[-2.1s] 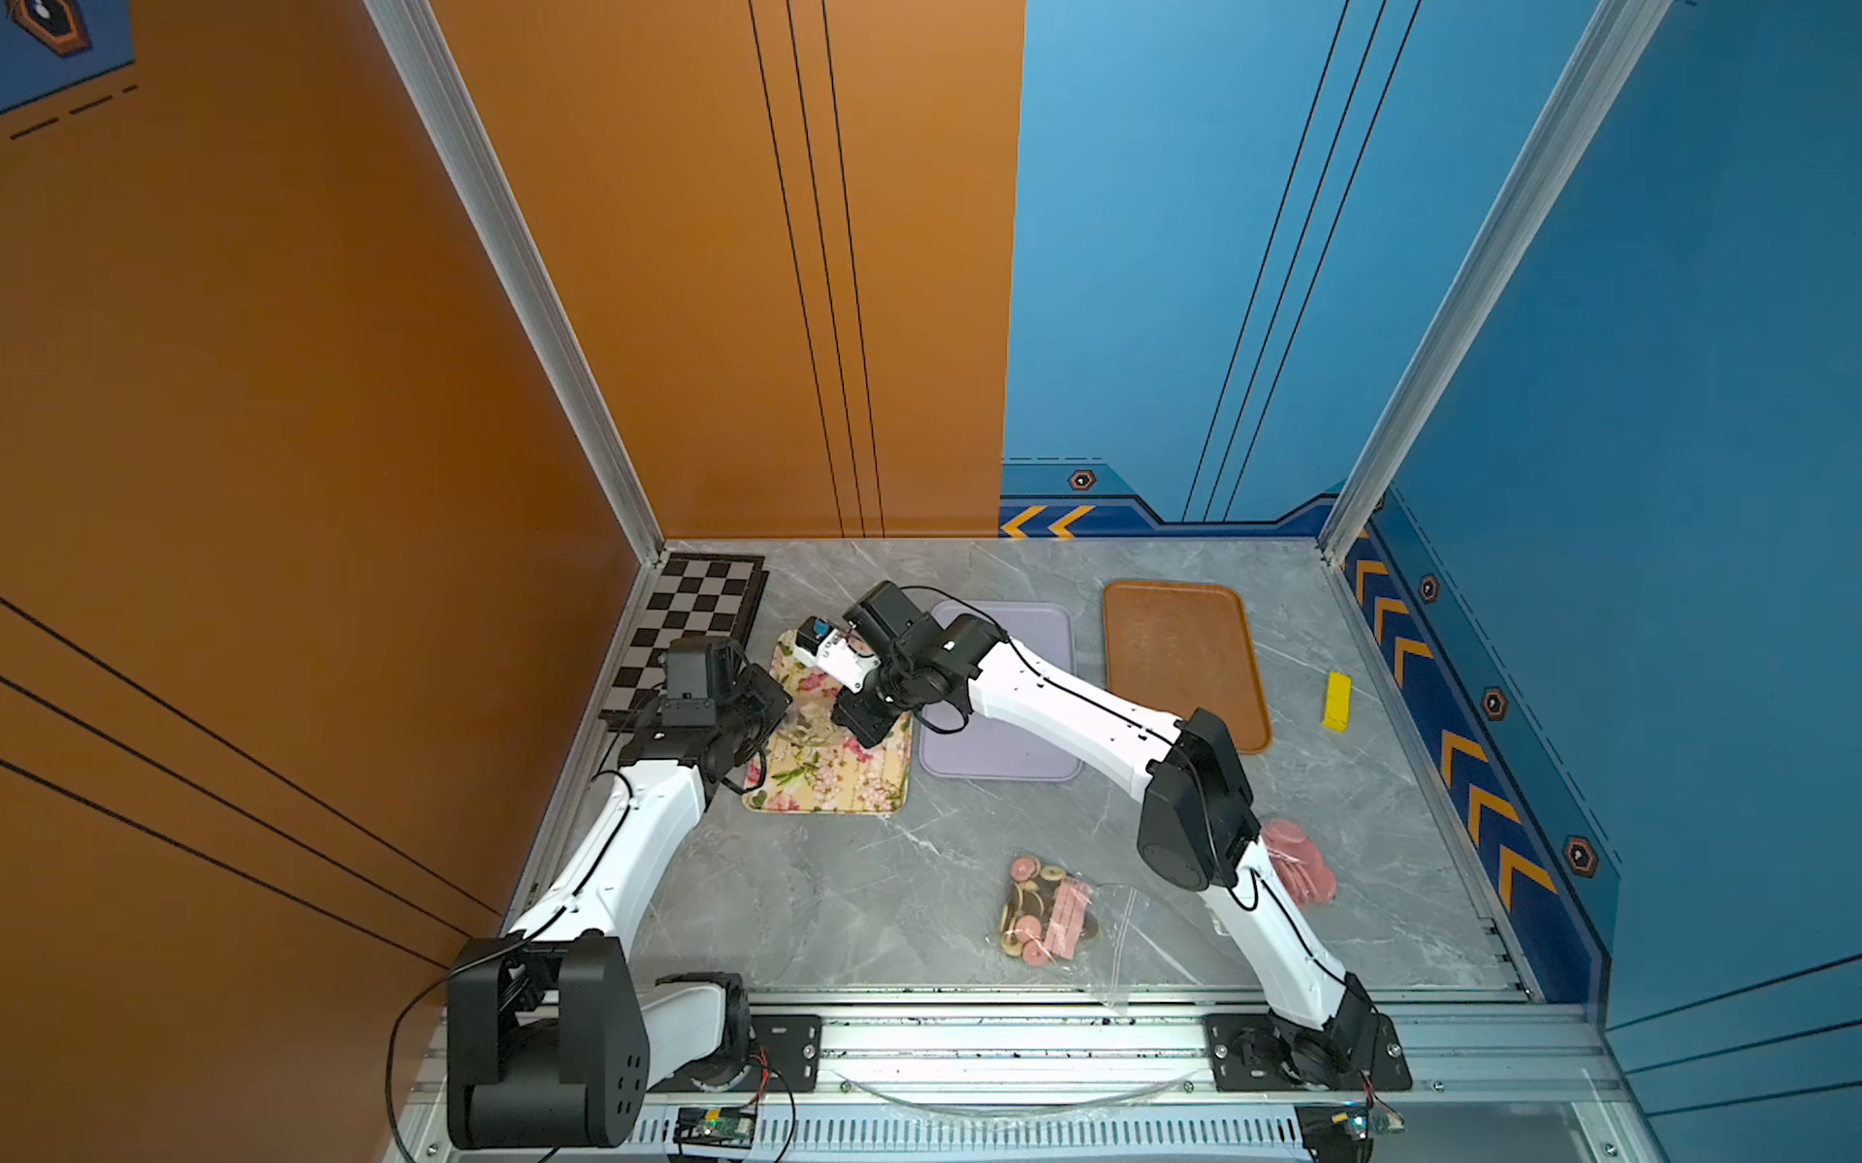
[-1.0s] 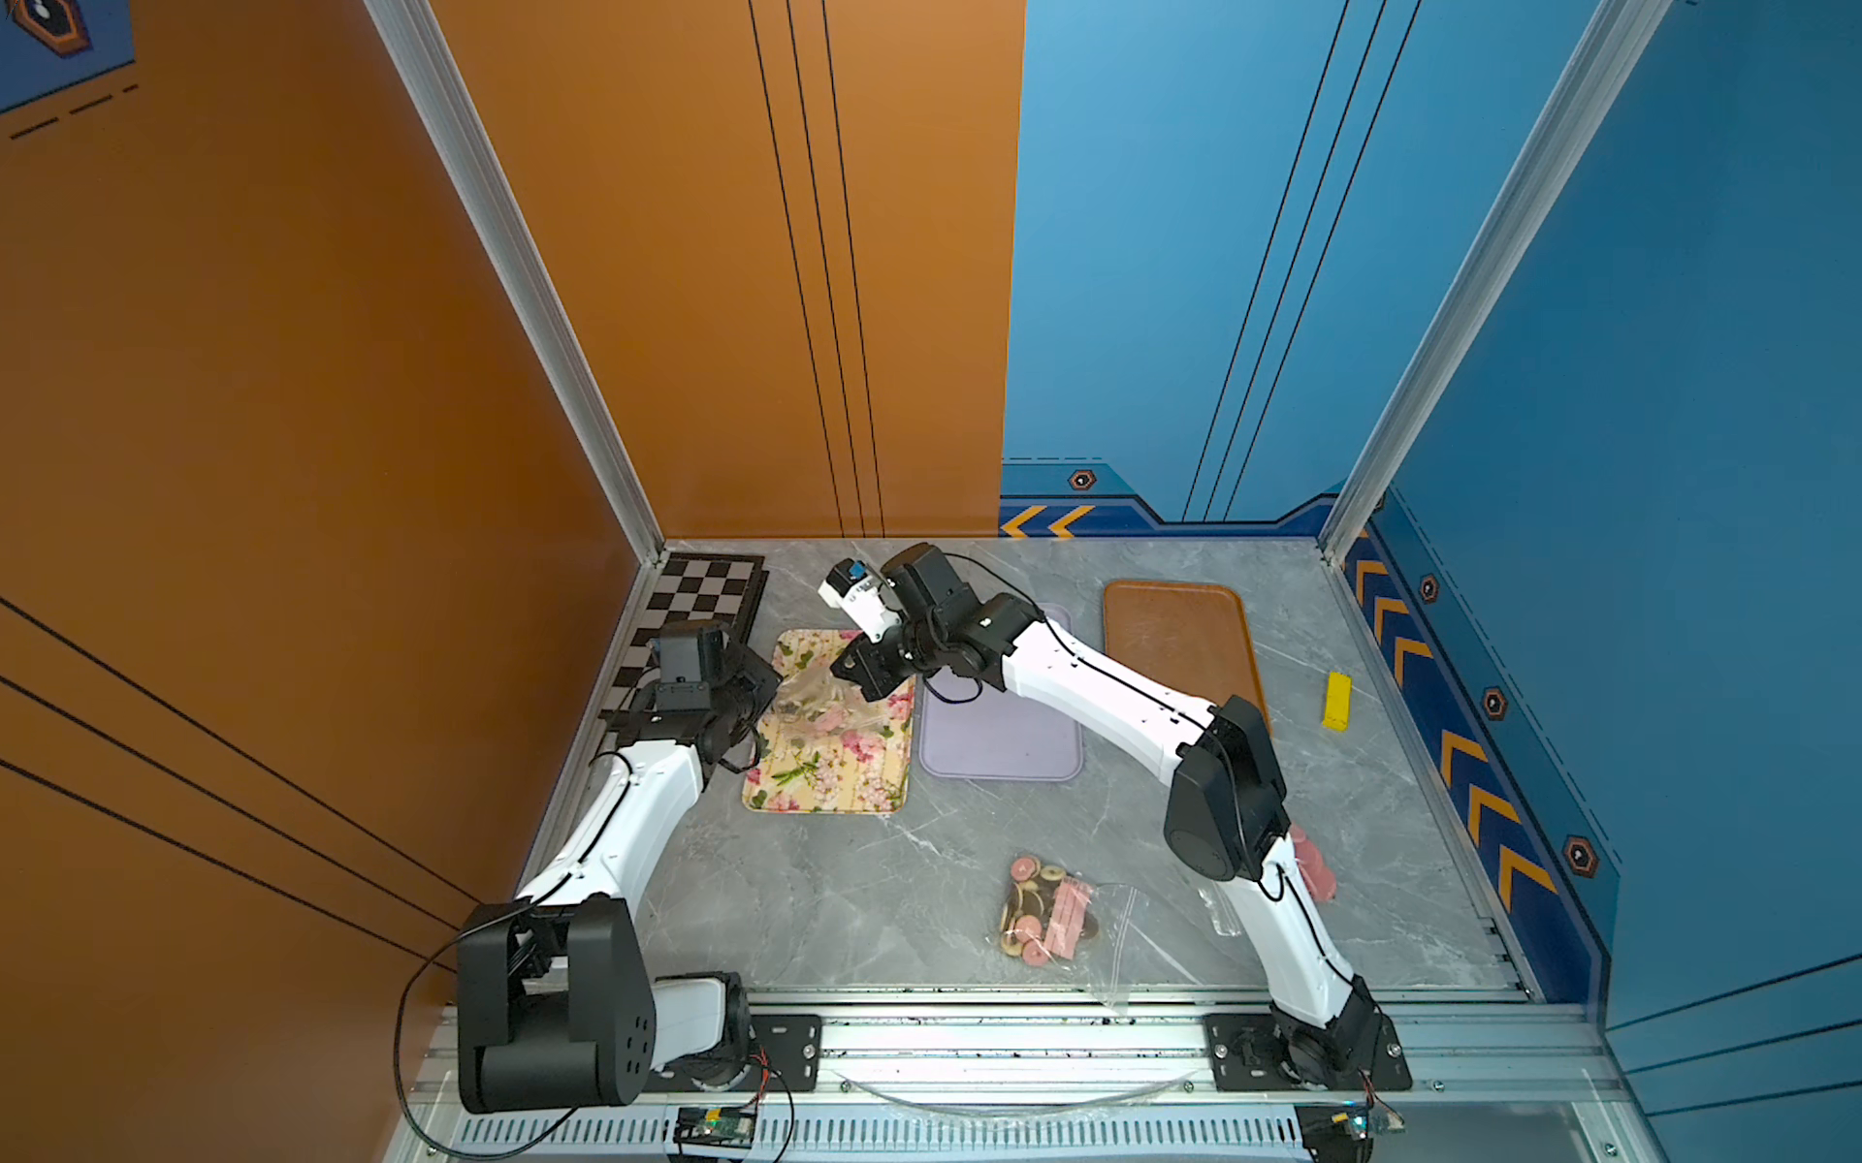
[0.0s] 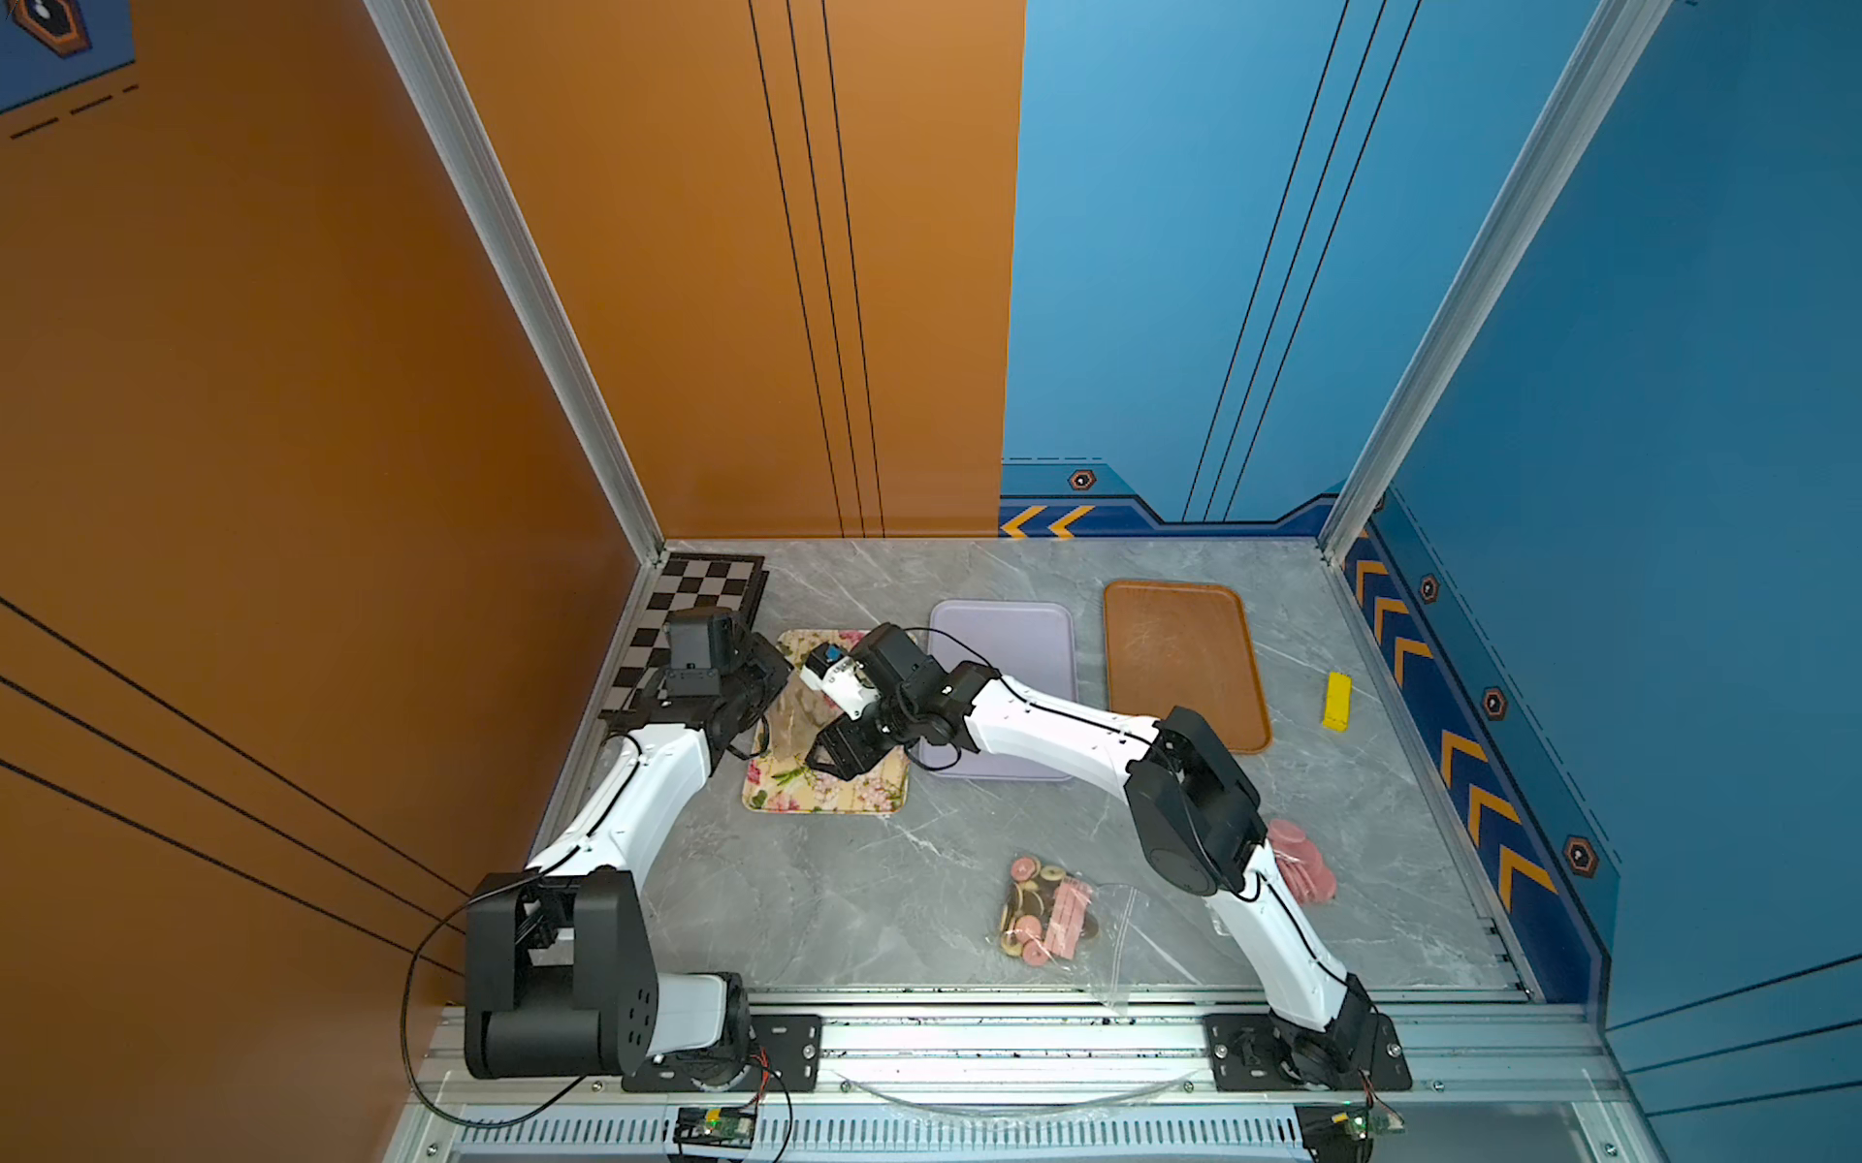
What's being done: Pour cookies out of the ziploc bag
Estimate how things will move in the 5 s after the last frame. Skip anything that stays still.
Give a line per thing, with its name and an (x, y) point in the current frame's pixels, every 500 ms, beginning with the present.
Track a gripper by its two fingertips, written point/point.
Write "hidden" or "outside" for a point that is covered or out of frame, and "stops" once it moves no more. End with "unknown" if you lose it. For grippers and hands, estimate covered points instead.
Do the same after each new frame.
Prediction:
robot's left gripper: (780, 664)/(781, 664) (781, 672)/(782, 671) (786, 680)/(786, 679) (789, 677)/(789, 677) (784, 688)/(793, 681) (700, 708)/(745, 683) (711, 726)/(749, 705) (735, 727)/(759, 716) (758, 720)/(759, 719) (789, 696)/(790, 696) (820, 680)/(821, 680)
robot's right gripper: (810, 760)/(839, 735) (787, 743)/(828, 709) (780, 744)/(825, 712) (818, 767)/(861, 739) (863, 724)/(905, 701) (879, 743)/(919, 718) (889, 751)/(927, 727) (875, 715)/(909, 689) (898, 739)/(934, 699) (879, 748)/(916, 702) (851, 727)/(888, 681)

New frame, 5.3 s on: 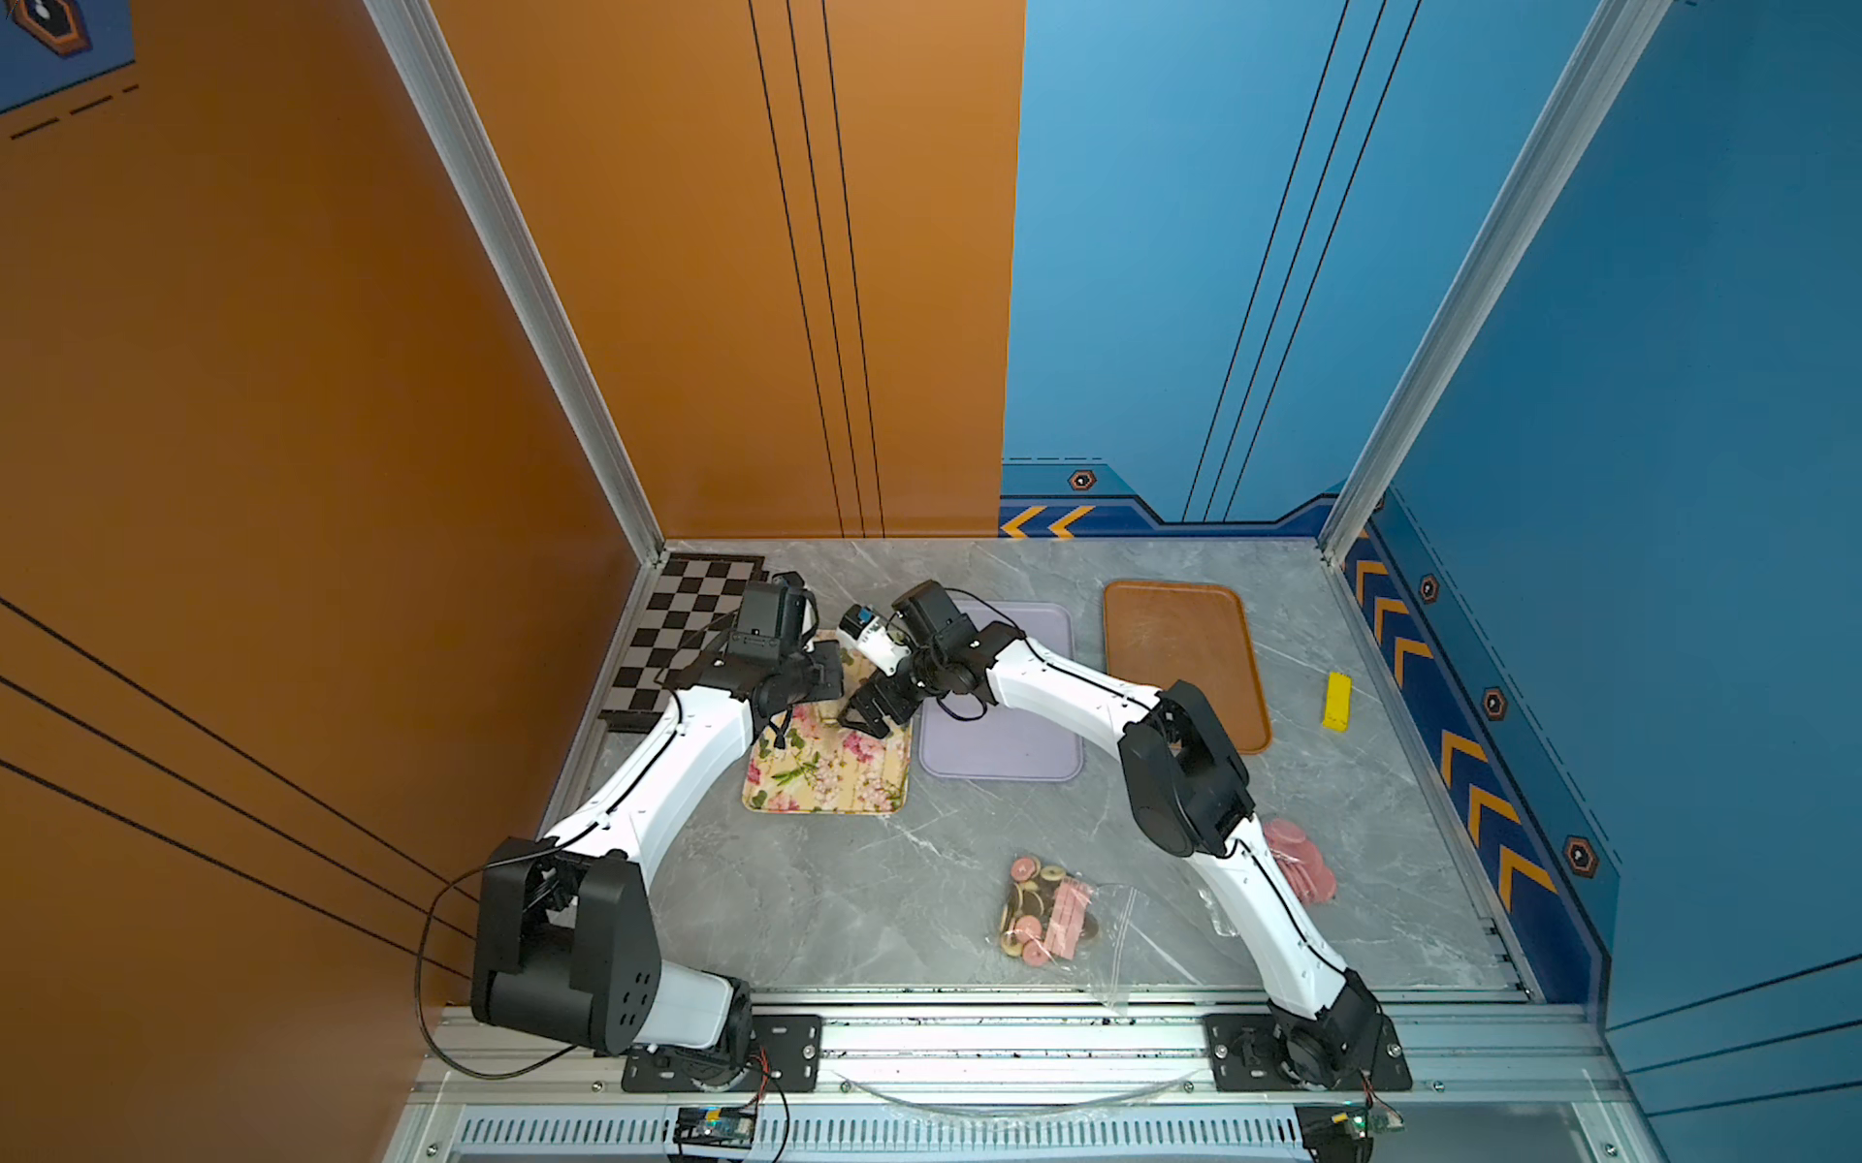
robot's left gripper: (823, 667)/(823, 667) (818, 670)/(819, 670) (806, 679)/(807, 679) (799, 685)/(800, 685) (783, 686)/(809, 680) (755, 708)/(793, 694) (774, 712)/(803, 693) (794, 682)/(817, 671) (816, 671)/(816, 670) stops
robot's right gripper: (840, 719)/(876, 679) (819, 700)/(844, 674) (814, 694)/(815, 694) (803, 687)/(804, 686) (807, 689)/(808, 688) (825, 689)/(827, 688) (824, 678)/(826, 678) stops

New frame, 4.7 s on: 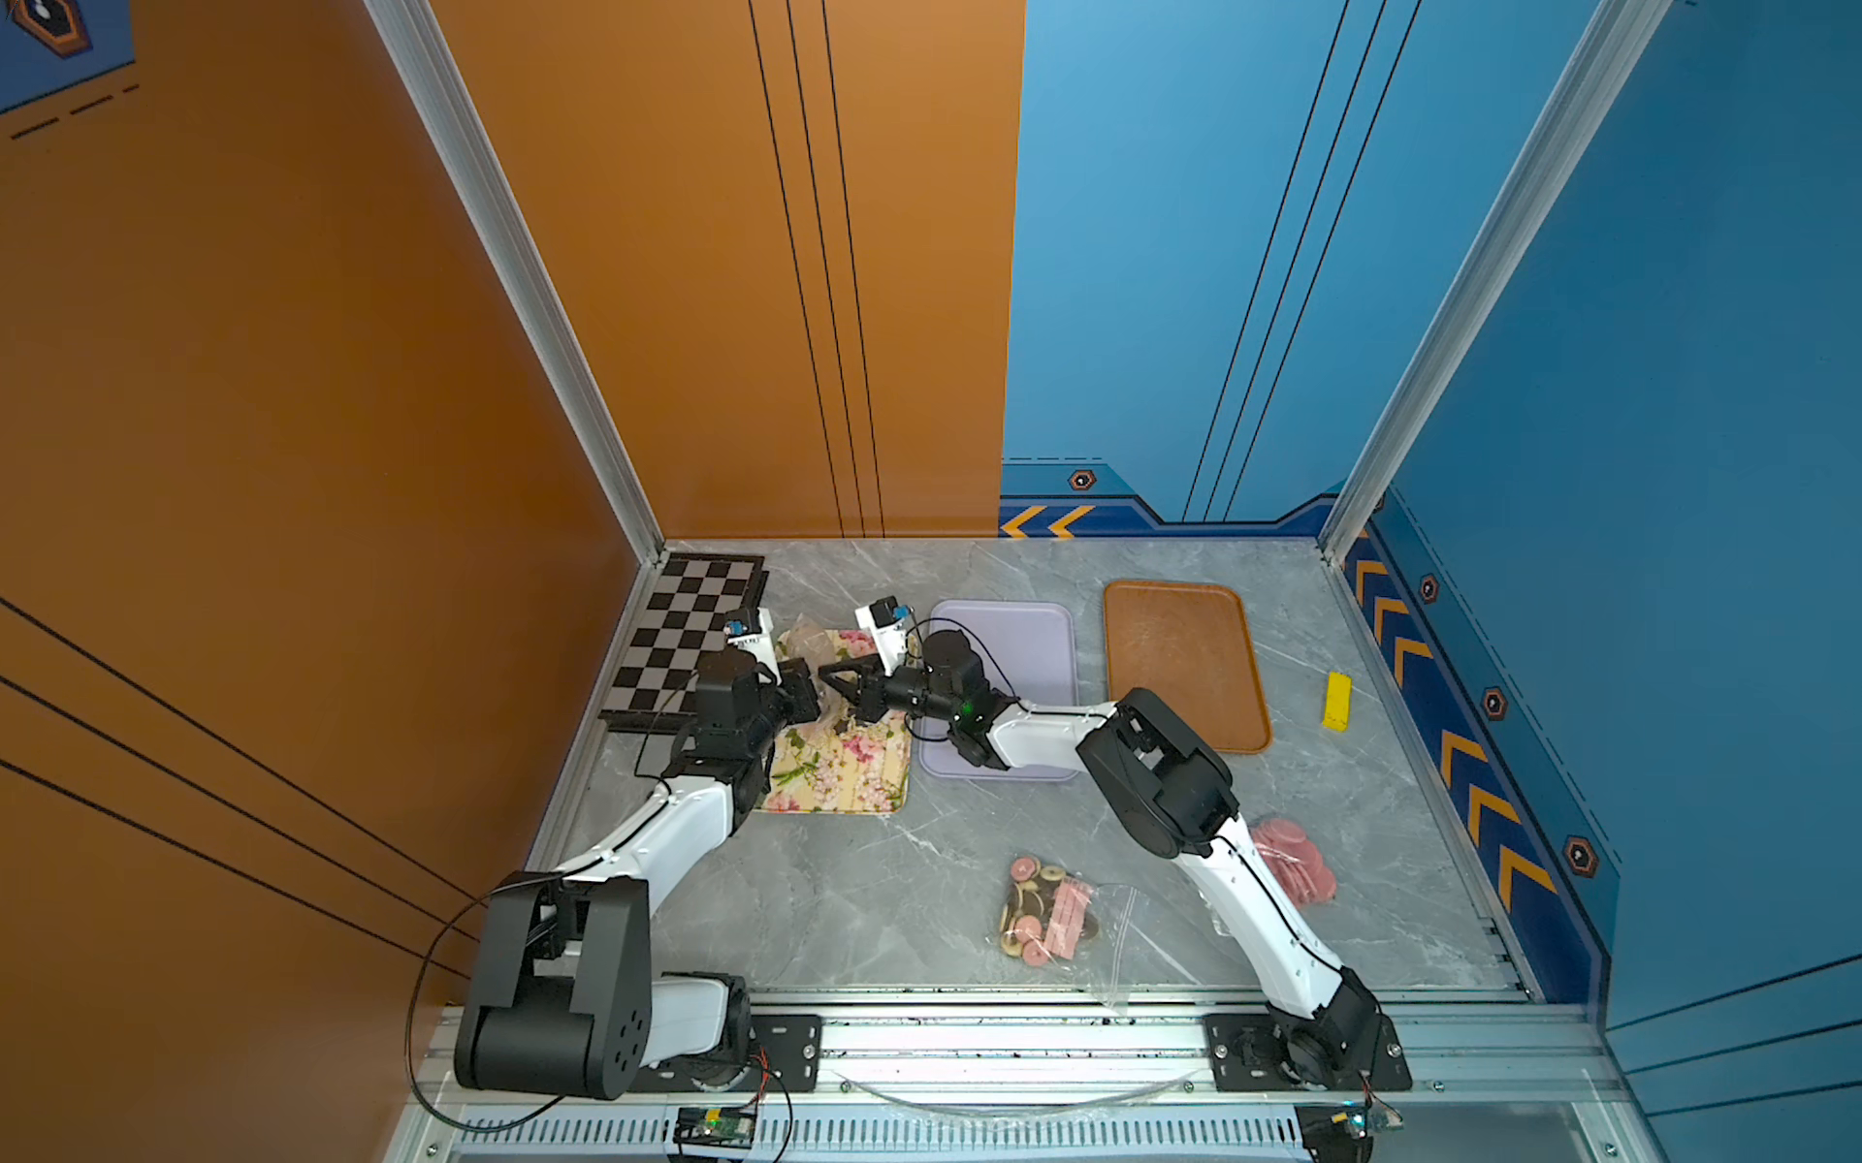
robot's left gripper: (804, 662)/(804, 662) (808, 668)/(808, 668) (828, 680)/(828, 680) (752, 661)/(783, 648) (788, 640)/(810, 614) (806, 639)/(808, 637) (817, 625)/(817, 625) (814, 645)/(815, 644) (811, 663)/(812, 662) (801, 650)/(802, 650) (820, 641)/(820, 641)
robot's right gripper: (820, 670)/(821, 670) (821, 668)/(822, 667) (823, 667)/(824, 666) (832, 665)/(833, 664) (832, 665)/(833, 664) (832, 665)/(833, 665) (830, 661)/(831, 660) (837, 670)/(838, 670) (828, 686)/(829, 686) (842, 685)/(842, 684) (860, 661)/(861, 661)

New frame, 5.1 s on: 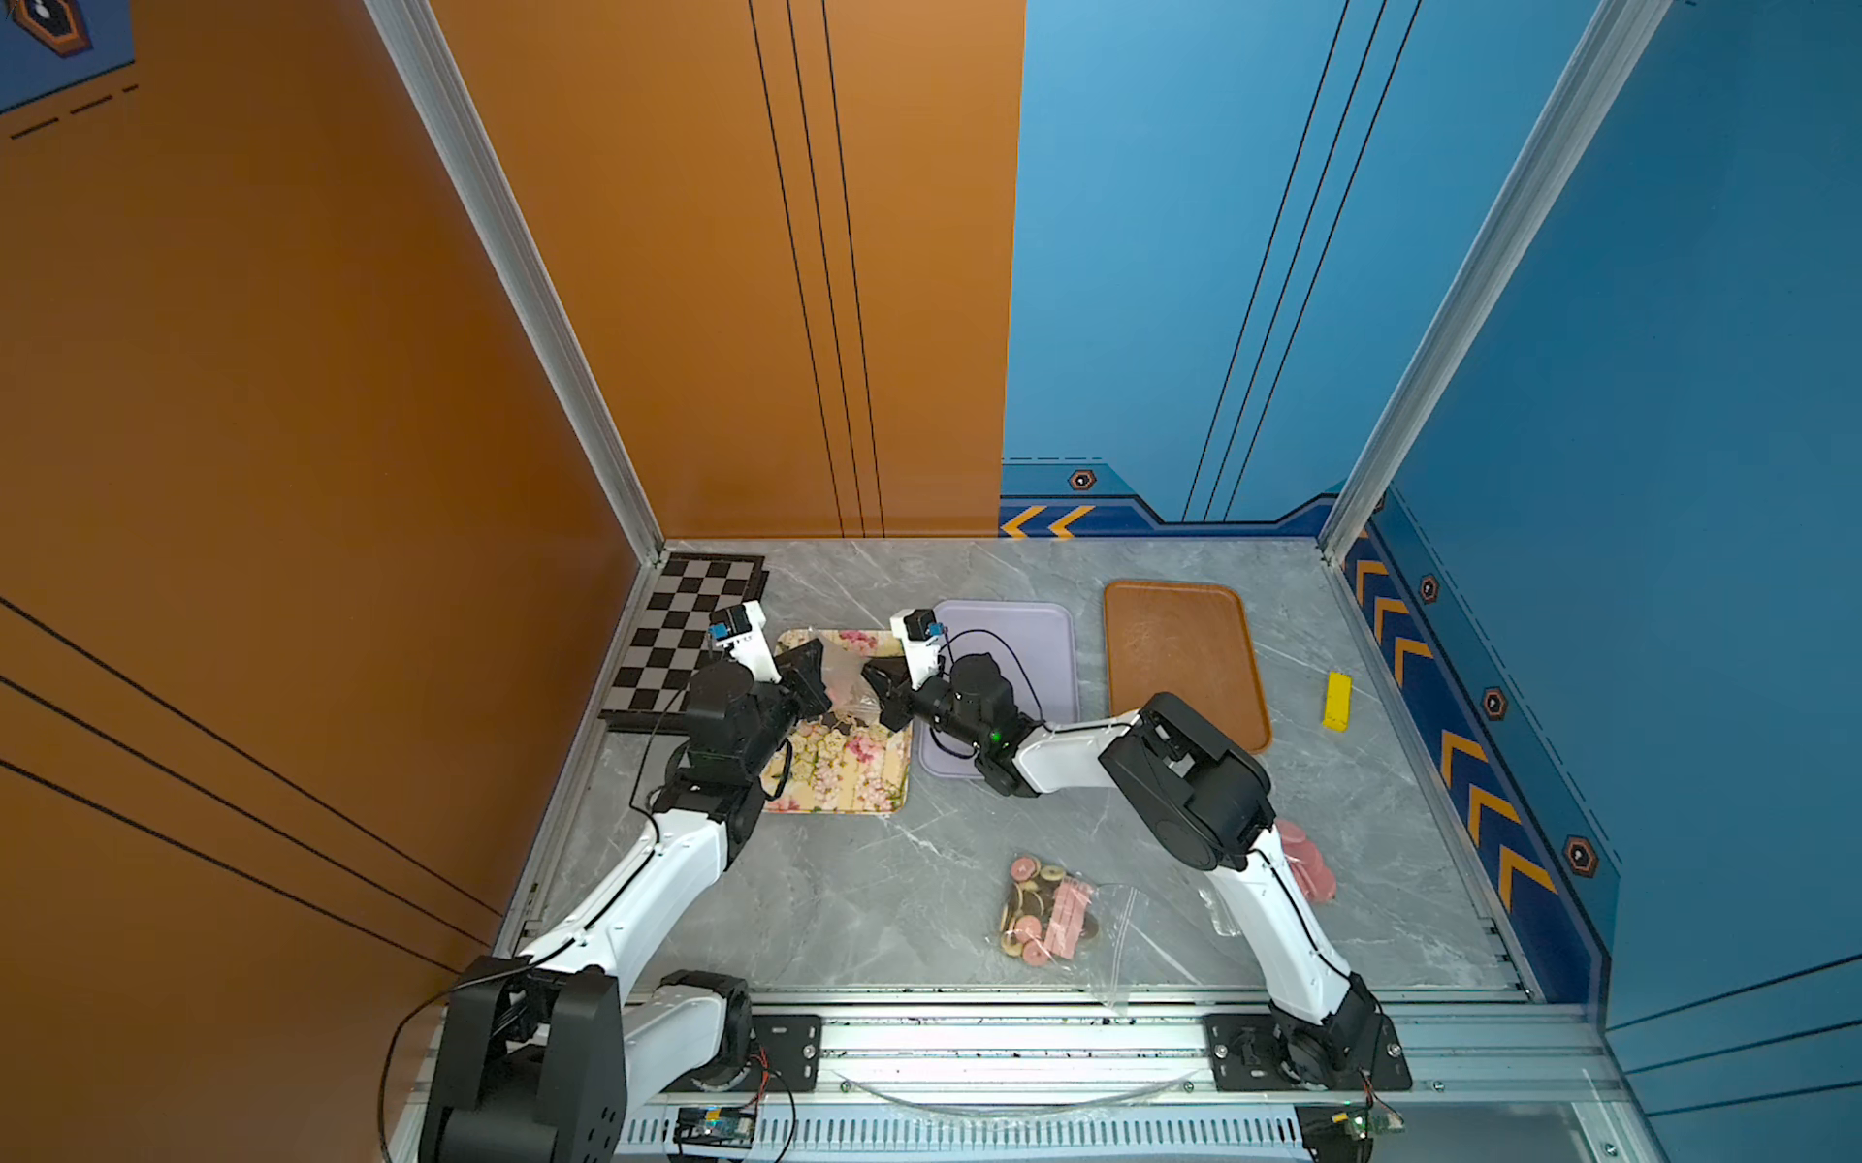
robot's left gripper: (817, 644)/(818, 643) (805, 655)/(806, 655) (817, 655)/(818, 654) (827, 652)/(827, 652) (814, 663)/(817, 663) (792, 698)/(824, 692) (821, 693)/(841, 689) (815, 696)/(816, 696) (813, 694)/(814, 694) (791, 666)/(792, 666) (822, 644)/(823, 643)
robot's right gripper: (858, 660)/(860, 659) (840, 672)/(841, 671) (825, 690)/(842, 671) (839, 672)/(845, 667) (841, 669)/(842, 668) (842, 662)/(843, 662) (835, 665)/(836, 664) (838, 678)/(839, 677) (843, 680)/(845, 679) (854, 658)/(872, 645) (839, 661)/(853, 649)

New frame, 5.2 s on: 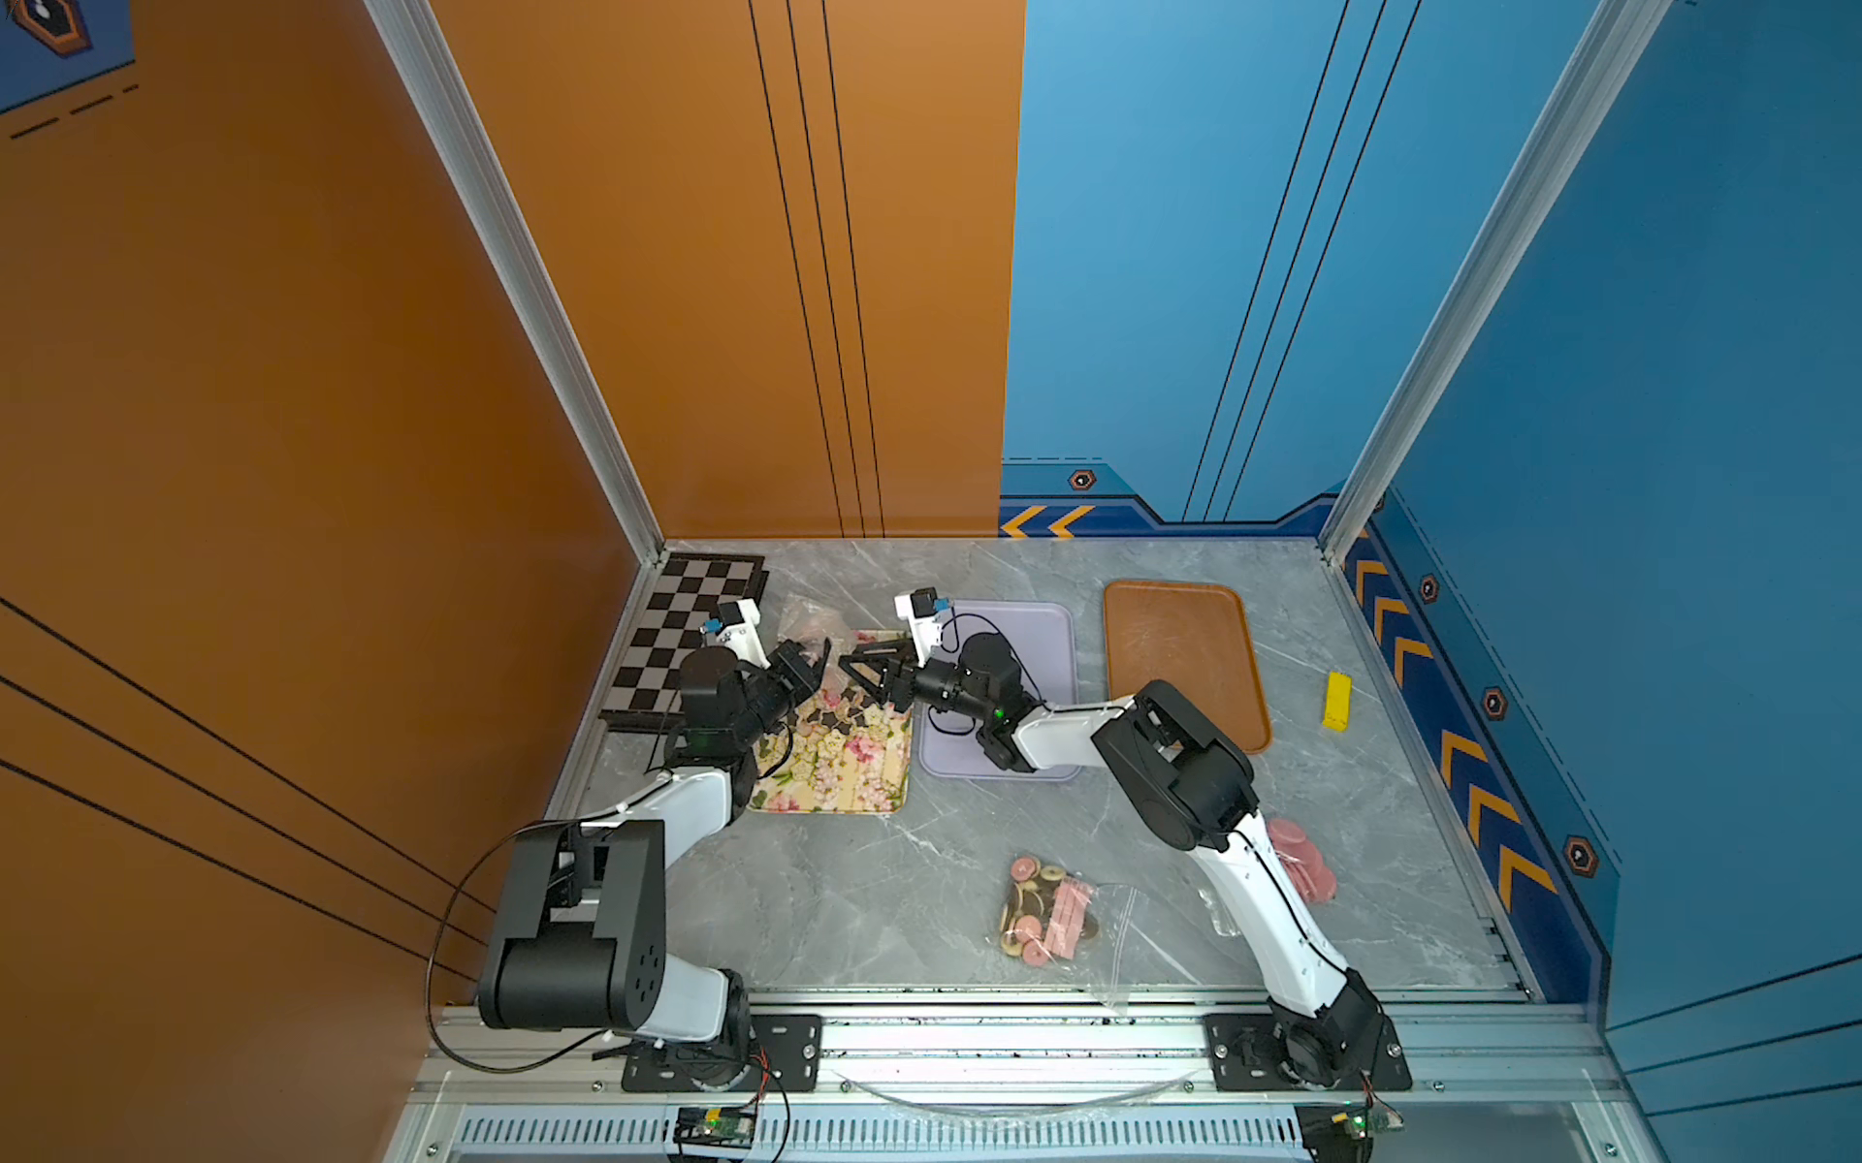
clear ziploc bag of small cookies: (823, 651) (820, 645) (831, 675) (835, 689) (806, 677) (809, 664) (812, 651) (815, 654) (826, 666) stops
robot's left gripper: (829, 641)/(829, 641) (829, 653)/(829, 653) (816, 672)/(816, 672) (810, 685)/(811, 685) (776, 681)/(776, 681) (799, 666)/(799, 666) (802, 649)/(802, 648) (812, 662)/(812, 661) (818, 675)/(818, 675) (801, 663)/(801, 663) (804, 656)/(805, 656)
robot's right gripper: (841, 659)/(853, 649) (845, 652)/(846, 651) (840, 679)/(842, 679) (841, 693)/(842, 692) (879, 676)/(904, 662) (854, 670)/(880, 654) (842, 688)/(871, 667) (844, 677)/(873, 658) (858, 664)/(886, 650) stops

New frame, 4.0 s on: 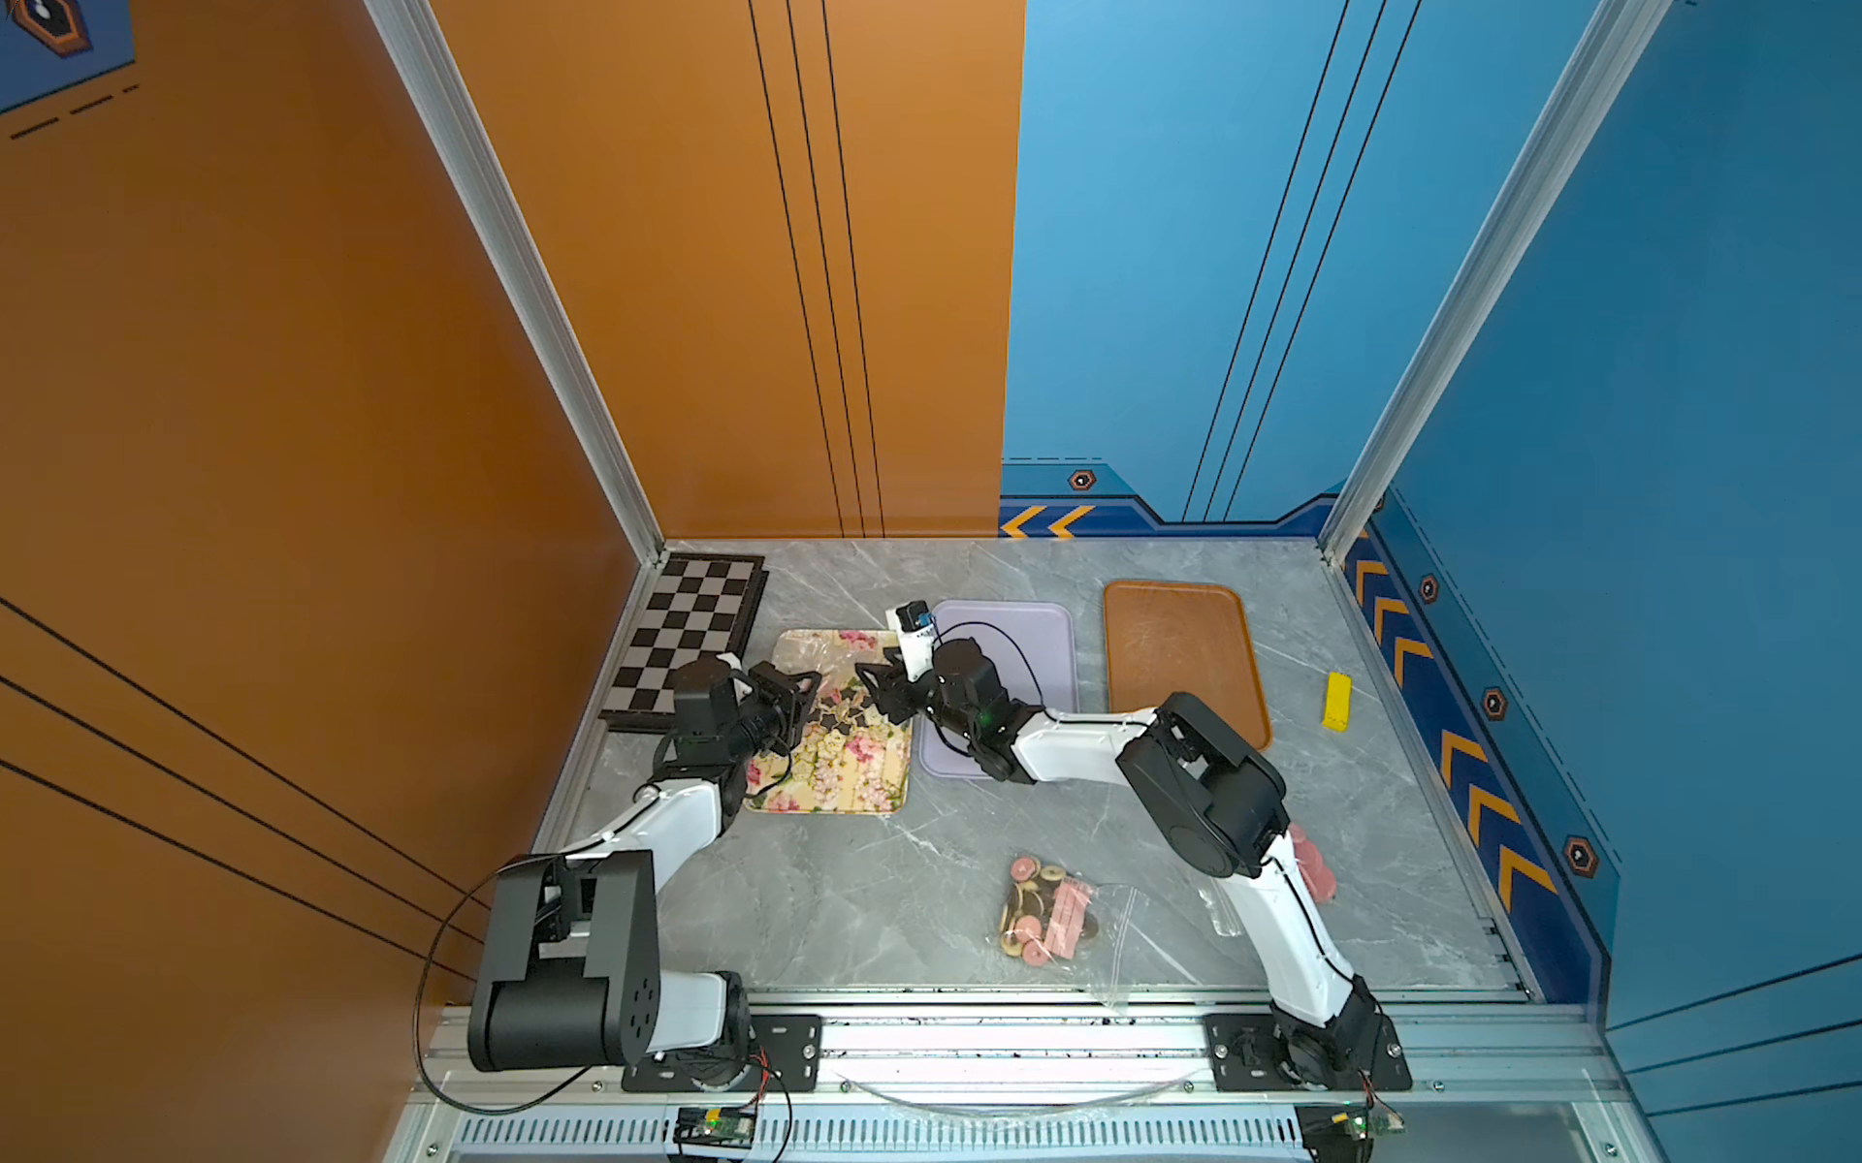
robot's left gripper: (818, 675)/(818, 675) (801, 663)/(801, 662) (805, 656)/(805, 656) (832, 664)/(833, 664) (832, 666)/(832, 666) (835, 671)/(836, 671) (832, 677)/(832, 677) (792, 685)/(793, 685) (805, 684)/(806, 684) (753, 707)/(754, 707) (704, 823)/(704, 822)
robot's right gripper: (858, 664)/(886, 650) (862, 659)/(889, 647) (855, 664)/(880, 650) (874, 642)/(890, 635) (832, 668)/(844, 651) (829, 668)/(836, 656) (838, 664)/(839, 663) (846, 672)/(846, 671) (839, 686)/(859, 669) (860, 667)/(887, 643) (916, 718)/(968, 679)

